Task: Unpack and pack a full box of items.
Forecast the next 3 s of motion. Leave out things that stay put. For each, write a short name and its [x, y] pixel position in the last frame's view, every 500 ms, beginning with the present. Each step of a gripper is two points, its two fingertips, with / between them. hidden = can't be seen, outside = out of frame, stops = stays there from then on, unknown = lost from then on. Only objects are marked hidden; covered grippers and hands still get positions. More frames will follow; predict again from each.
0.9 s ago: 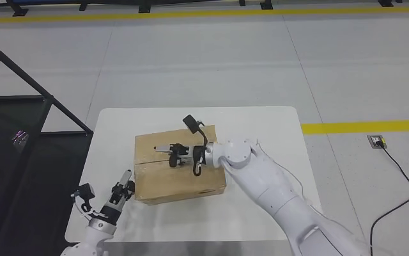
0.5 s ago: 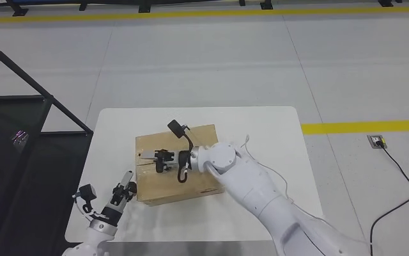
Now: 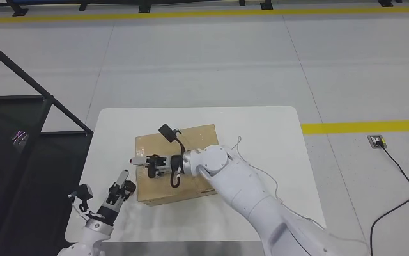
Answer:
robot's left gripper: [129, 183]/[125, 171] [127, 182]/[121, 169] [128, 181]/[124, 169] [127, 180]/[122, 167] [128, 179]/[124, 167] [119, 177]/[112, 164] [104, 172]/[91, 162]
robot's right gripper: [131, 160]/[150, 170] [147, 154]/[163, 166] [160, 149]/[175, 161] [169, 148]/[185, 160] [189, 146]/[203, 160] [220, 143]/[225, 155] [227, 148]/[230, 155]

